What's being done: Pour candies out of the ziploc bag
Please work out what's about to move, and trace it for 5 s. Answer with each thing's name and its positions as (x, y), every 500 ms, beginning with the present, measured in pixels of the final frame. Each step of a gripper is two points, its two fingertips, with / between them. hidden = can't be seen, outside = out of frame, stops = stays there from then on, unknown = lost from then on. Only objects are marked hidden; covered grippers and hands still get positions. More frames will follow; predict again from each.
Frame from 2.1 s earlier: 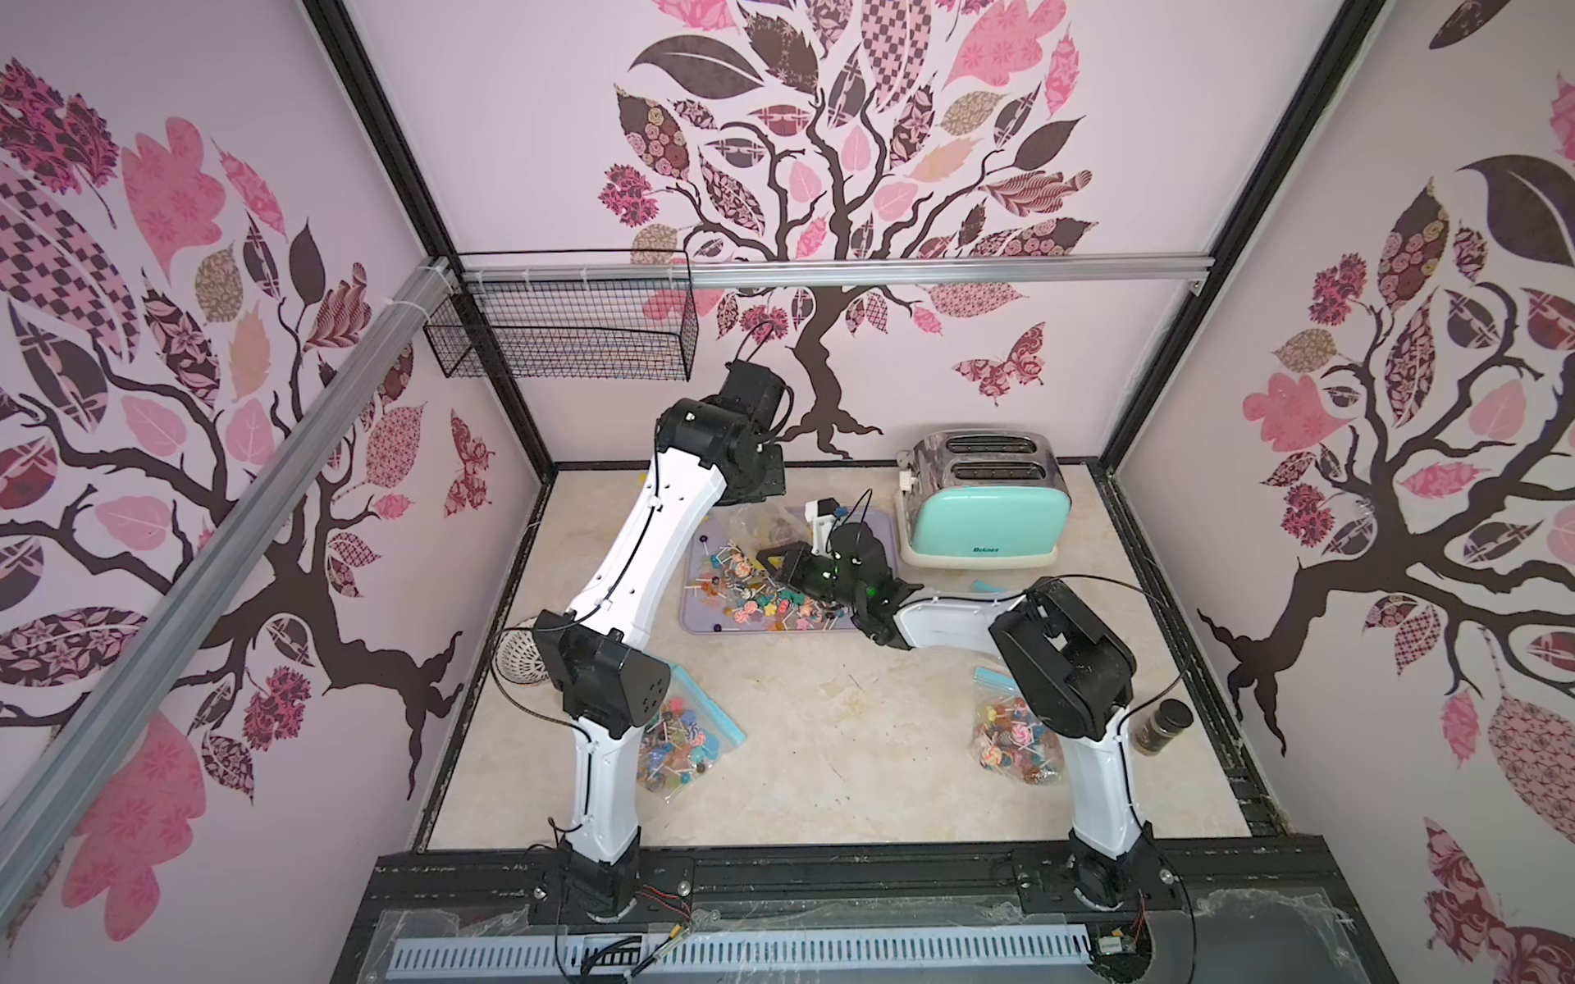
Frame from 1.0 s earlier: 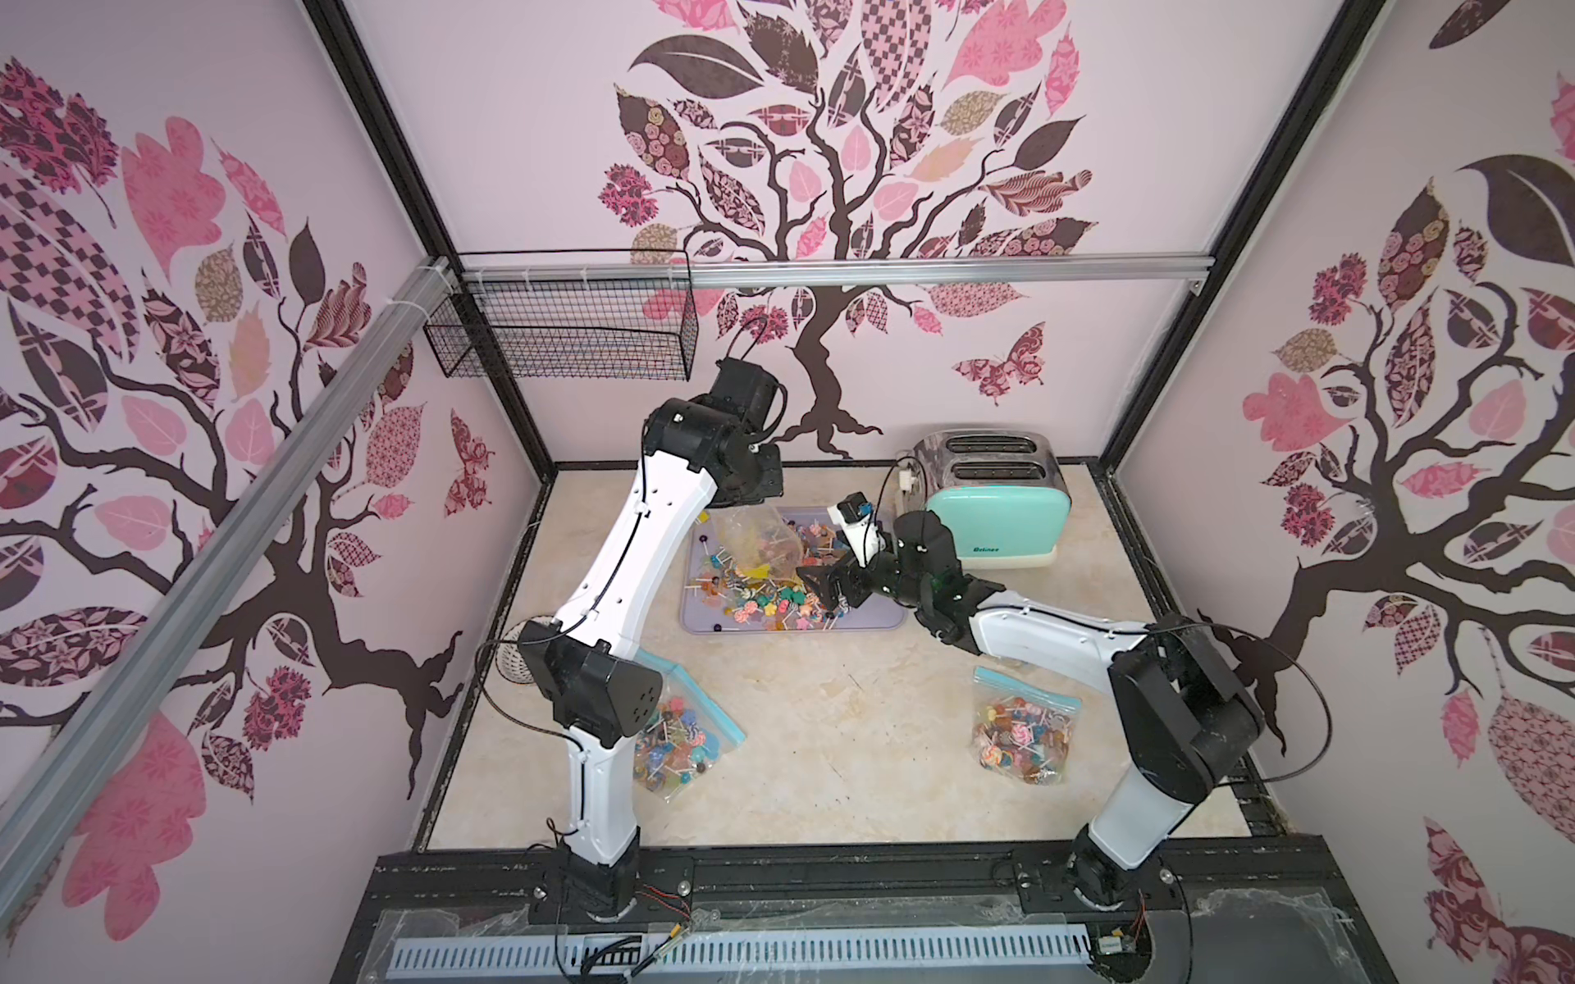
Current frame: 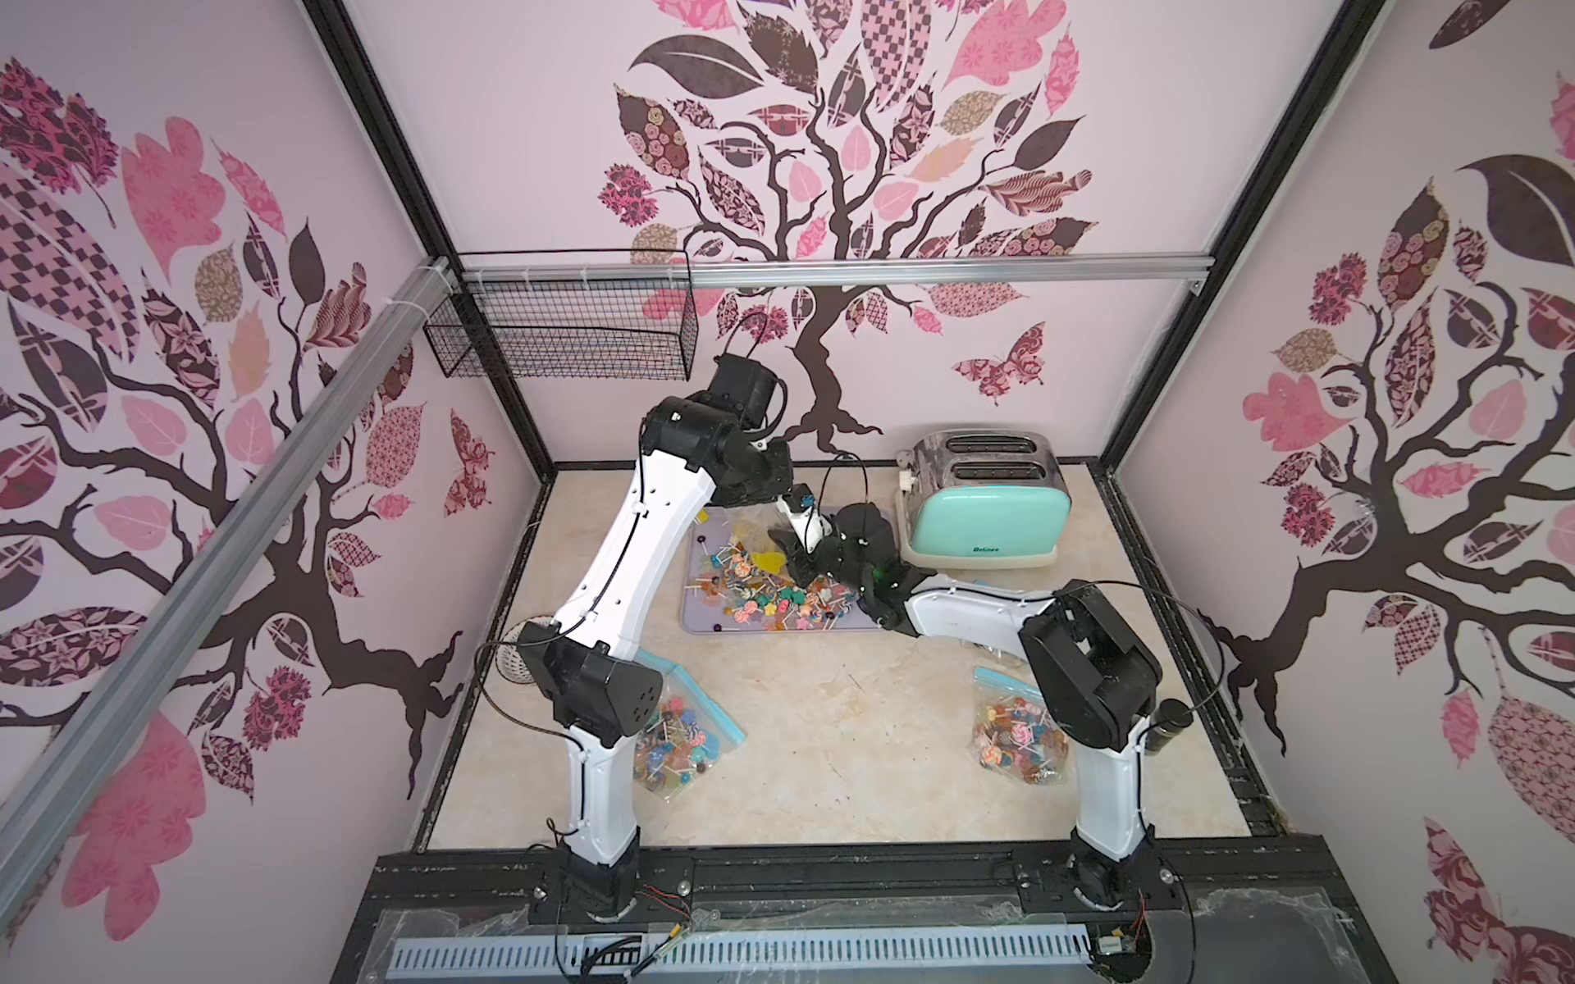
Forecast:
yellow-zip clear bag: (763, 536) (781, 514) (820, 500) (856, 494) (897, 506) (779, 556) (710, 578) (706, 578) (714, 578) (640, 576) (633, 579)
robot's left gripper: (768, 488)/(773, 487) (684, 469)/(754, 460) (662, 508)/(734, 503) (645, 535)/(715, 526) (645, 562)/(707, 548) (599, 591)/(656, 568) (597, 586)/(656, 562) (641, 563)/(700, 551) (688, 566)/(690, 565) (617, 541)/(619, 540) (597, 562)/(601, 559)
robot's right gripper: (767, 533)/(772, 529) (786, 529)/(786, 529) (824, 519)/(824, 519) (836, 502)/(837, 502) (954, 557)/(955, 557) (787, 563)/(788, 563) (685, 577)/(686, 577) (694, 587)/(695, 587) (701, 592)/(702, 594) (753, 613)/(780, 606) (817, 690)/(852, 673)

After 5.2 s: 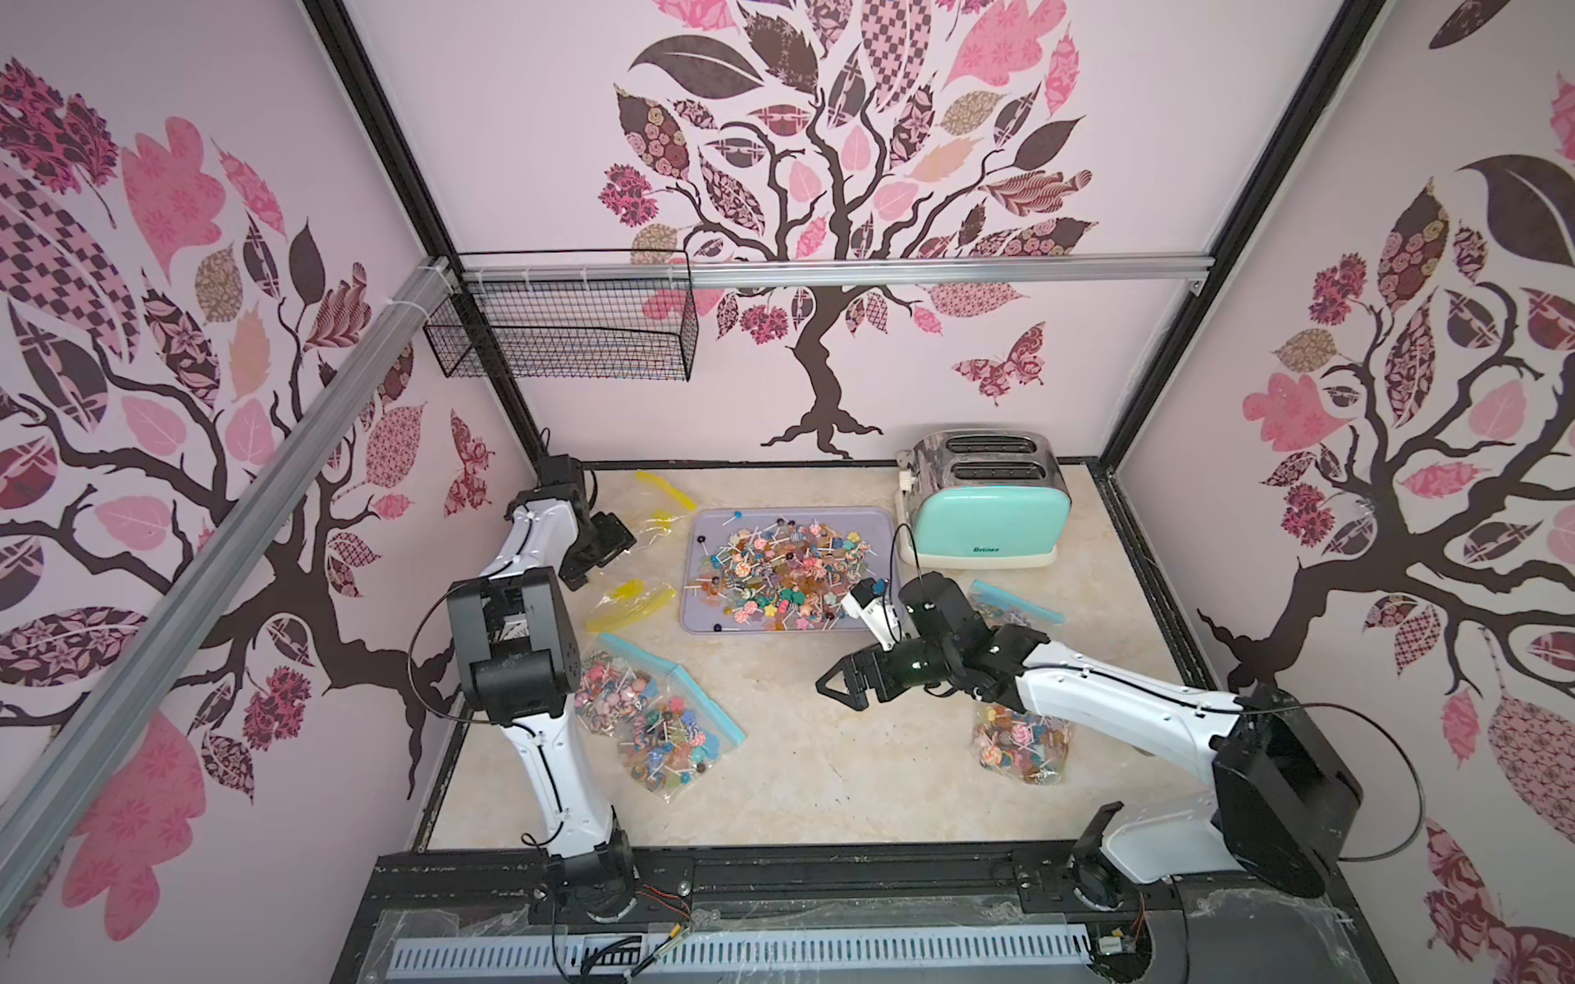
blue-zip bag with multicoloured candies: (682, 731) (682, 731) (682, 731) (682, 731) (676, 733) (684, 733) (707, 733) (733, 733) (759, 732) (786, 729) (802, 729)
robot's left gripper: (583, 576)/(621, 545) (565, 561)/(615, 530) (616, 614)/(669, 592) (617, 654)/(667, 629) (617, 651)/(667, 626) (620, 652)/(671, 628) (646, 675)/(698, 655) (653, 725)/(697, 703) (710, 758)/(745, 746) (727, 743)/(760, 732) (734, 689)/(771, 684)
robot's right gripper: (818, 687)/(854, 669) (823, 689)/(861, 670) (829, 704)/(863, 688) (731, 739)/(751, 734) (693, 743)/(703, 743) (728, 746)/(733, 747) (758, 754)/(764, 755) (757, 746)/(758, 746) (829, 740)/(830, 740) (823, 755)/(832, 758) (879, 688)/(907, 693)

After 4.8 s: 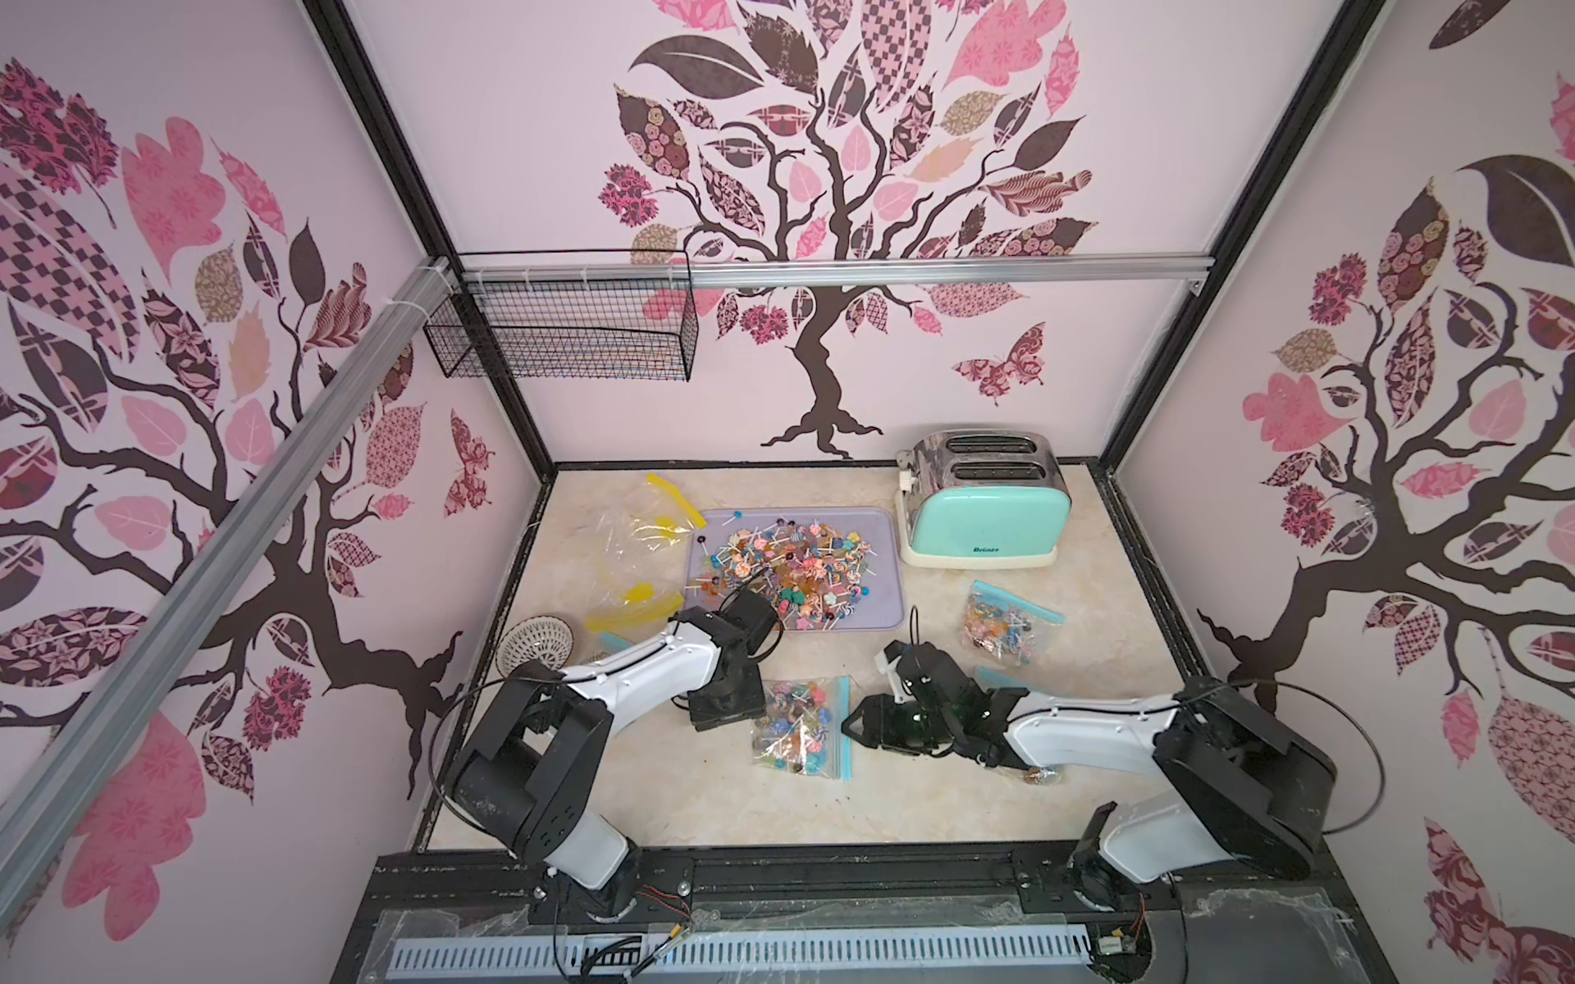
robot's left gripper: (716, 721)/(751, 713) (812, 725)/(850, 729) (823, 738)/(852, 740) (827, 737)/(849, 738) (835, 737)/(846, 737) (840, 740)/(842, 740) (841, 741)/(843, 741) (839, 739)/(841, 739) stops
robot's right gripper: (843, 727)/(867, 733) (919, 657)/(944, 659) (923, 661)/(944, 662) (922, 668)/(941, 669) (921, 672)/(940, 673) (903, 683)/(919, 683) (863, 737)/(875, 738) (848, 735)/(856, 736) (842, 731)/(847, 732) stops

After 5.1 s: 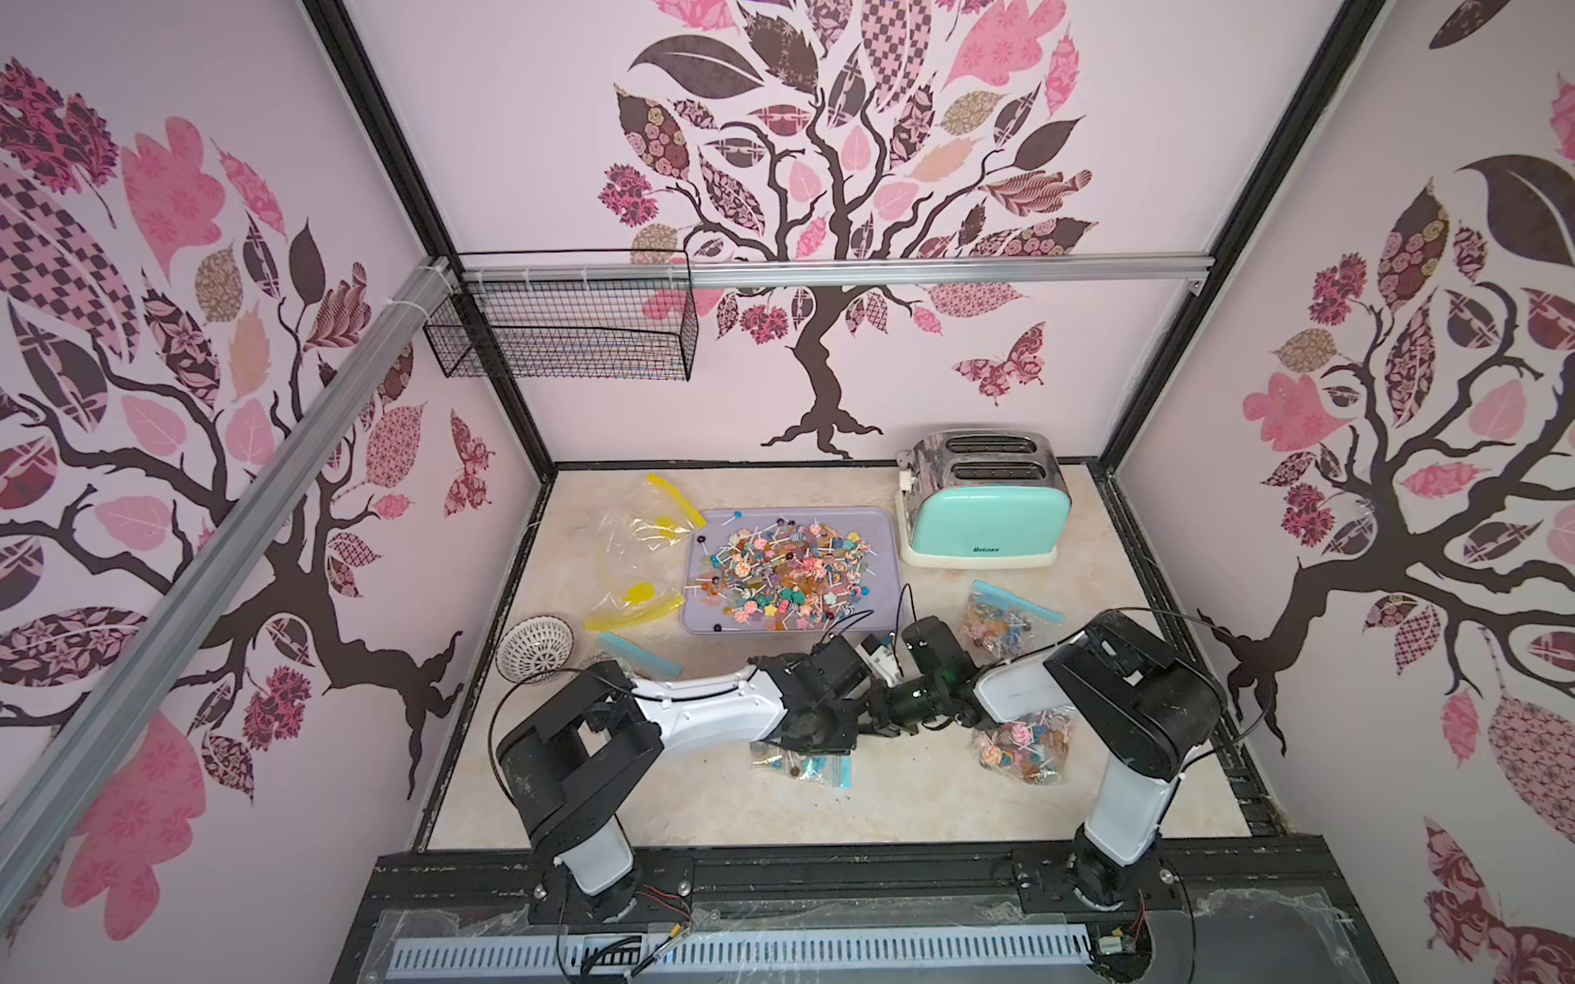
robot's left gripper: (829, 743)/(849, 742) (830, 742)/(848, 743) (836, 740)/(843, 740) (839, 739)/(841, 739) (837, 734)/(839, 733) (833, 733)/(842, 733) (835, 732)/(843, 731) (834, 728)/(836, 728) (798, 715)/(800, 715) (815, 689)/(817, 688) (817, 702)/(819, 702)
robot's right gripper: (839, 730)/(840, 730) (840, 730)/(840, 730) (841, 729)/(841, 729) (845, 727)/(846, 727) (845, 723)/(846, 723) (845, 722)/(845, 722) (845, 721)/(845, 721) (844, 720)/(844, 720) (836, 720)/(836, 720) (844, 715)/(845, 715) (857, 699)/(877, 703)

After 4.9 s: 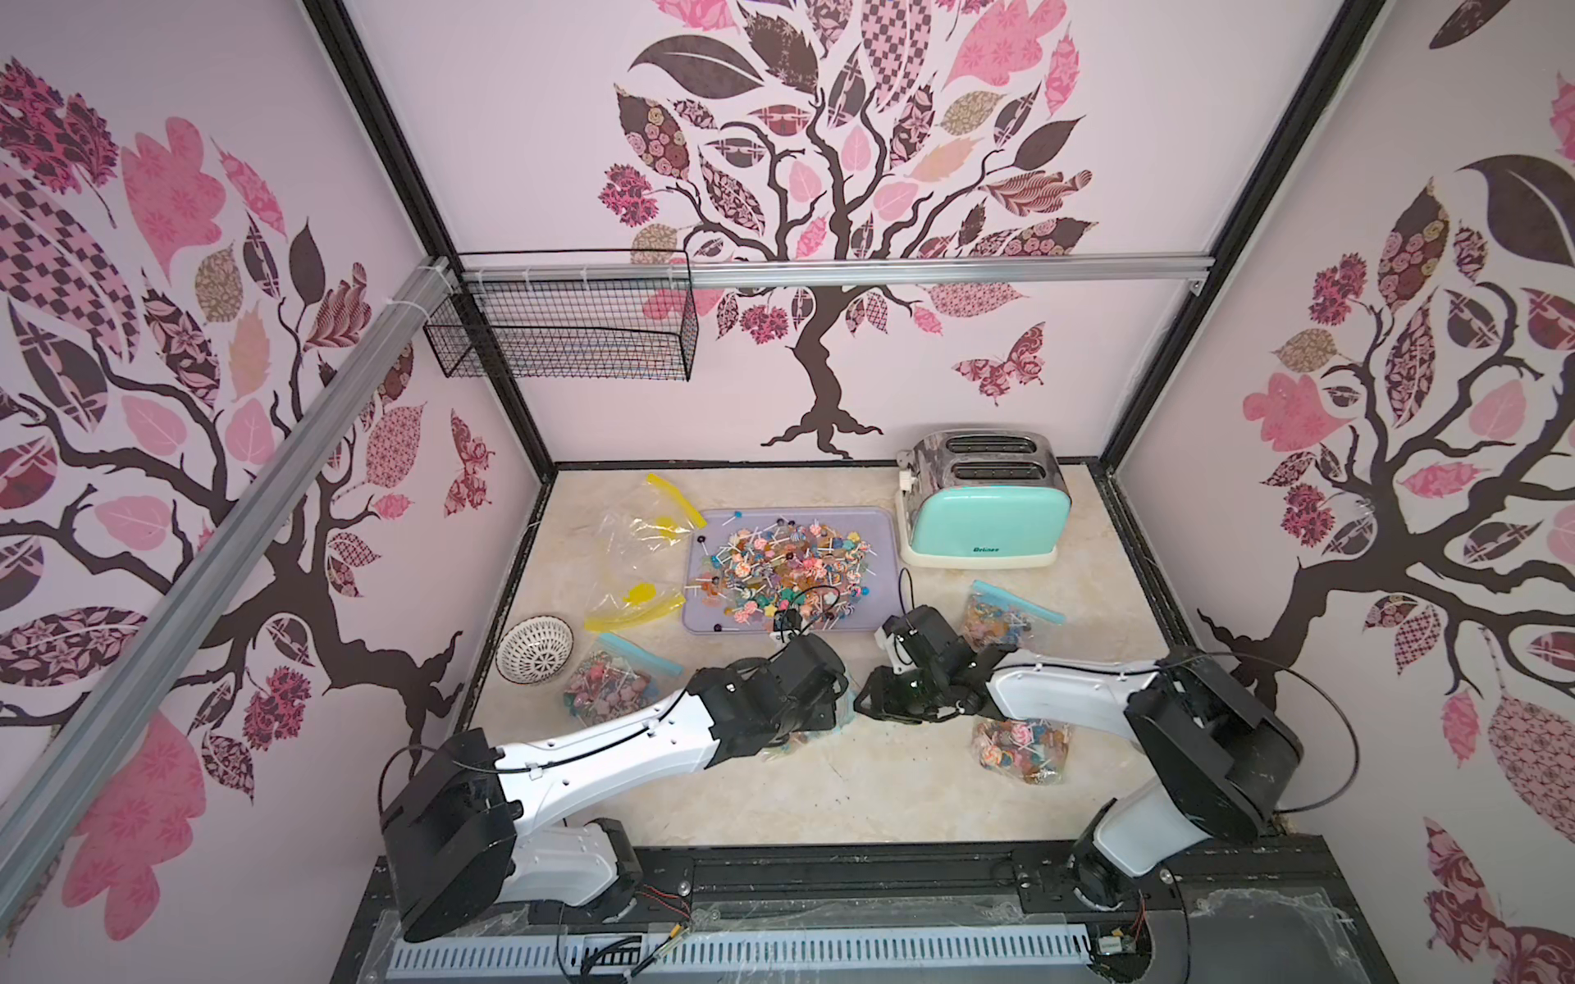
blue-zip bag with multicoloured candies: (800, 706) (800, 710) (802, 712) (805, 713) (806, 712) (807, 711) (809, 707) (806, 636) (803, 555) (802, 537) (796, 540)
robot's left gripper: (818, 697)/(820, 697) (821, 710)/(823, 710) (819, 714)/(834, 714) (743, 700)/(799, 687) (754, 733)/(802, 714) (774, 726)/(788, 720) (778, 722)/(780, 721) (770, 644)/(771, 644) (773, 543)/(774, 543) (788, 513)/(789, 513) (808, 507)/(810, 507)
robot's right gripper: (855, 706)/(871, 708) (835, 682)/(856, 693) (815, 698)/(833, 708) (826, 710)/(826, 711) (828, 712)/(828, 713) (828, 712)/(829, 713) (826, 706)/(826, 706) (799, 624)/(799, 624) (810, 526)/(810, 526) (813, 526)/(824, 529) (816, 543)/(836, 550)

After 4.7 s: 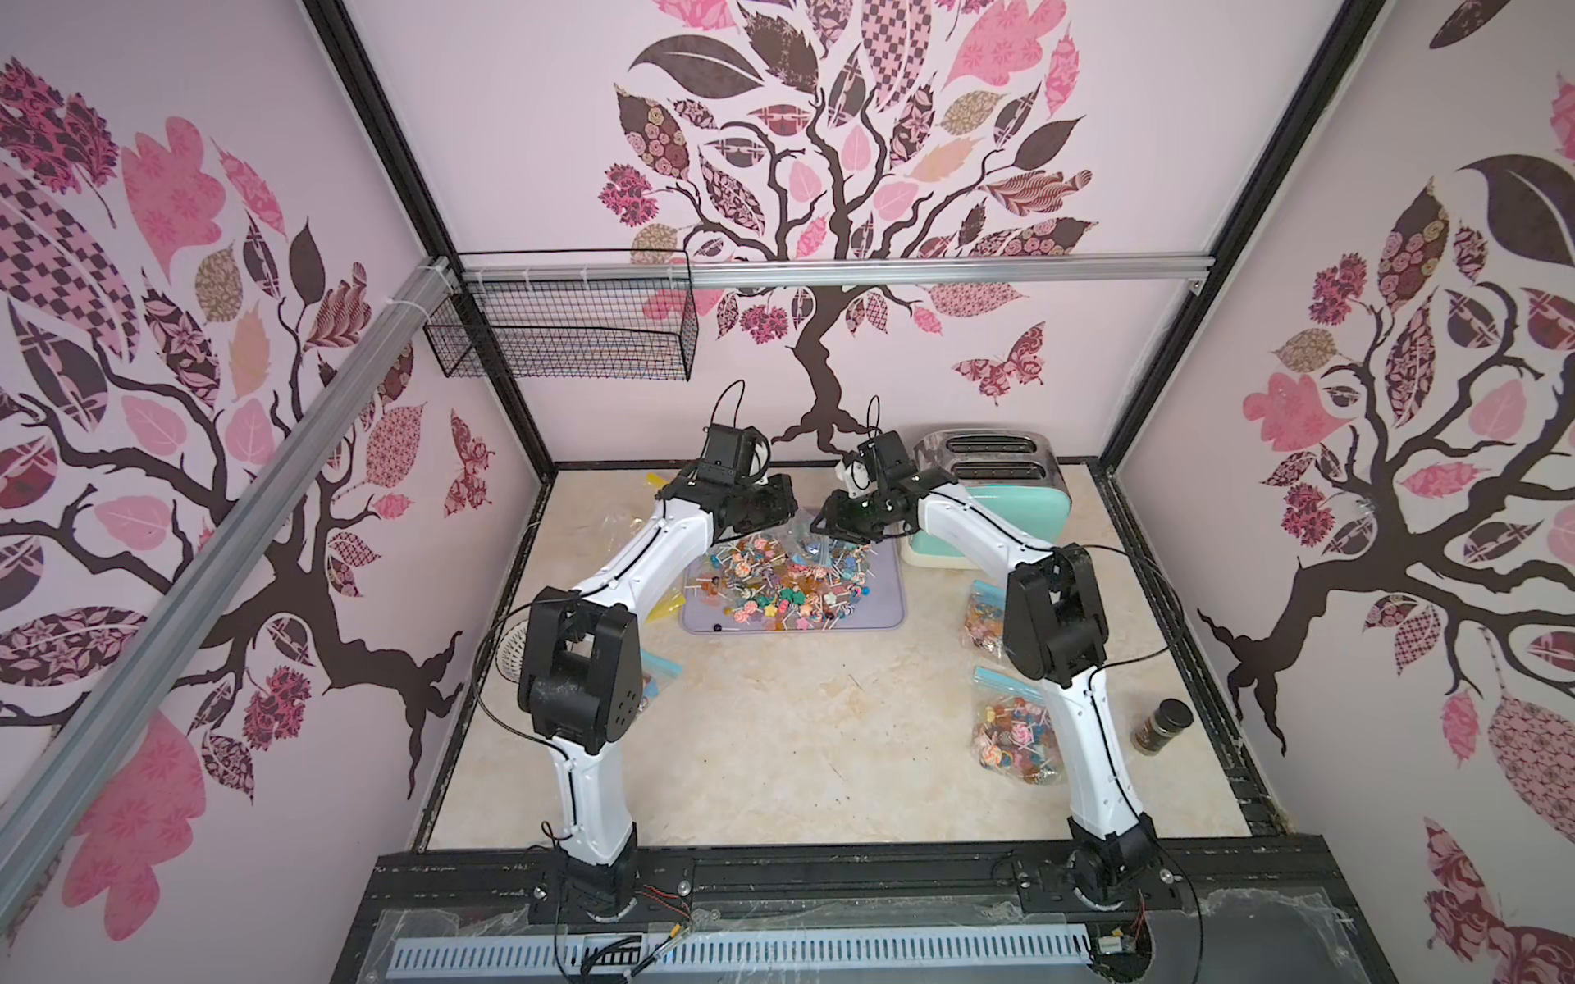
blue-zip bag with multicoloured candies: (802, 534) (792, 544) (778, 539) (751, 599) (725, 658) (699, 718) stops
blue-zip bag with pink candies: (615, 684) (615, 684) (615, 684) (615, 684) (615, 684) (615, 684) (615, 684) (615, 684) (615, 681) (615, 674) (661, 619)
robot's left gripper: (793, 504)/(795, 504) (805, 511)/(807, 511) (794, 498)/(796, 498) (789, 605)/(790, 605) (710, 694)/(712, 693) (640, 749)/(669, 730) (584, 728)/(640, 681) (589, 721)/(637, 671) (607, 714)/(626, 693) (623, 679)/(625, 678) (649, 607)/(651, 606)
robot's right gripper: (810, 528)/(826, 533) (818, 540)/(838, 547) (833, 550)/(856, 556) (867, 579)/(892, 580) (871, 602)/(896, 603) (852, 605)/(878, 604) (800, 626)/(822, 621) (801, 635)/(822, 630) (804, 642)/(825, 637) (806, 644)/(828, 639) (817, 633)/(840, 628)

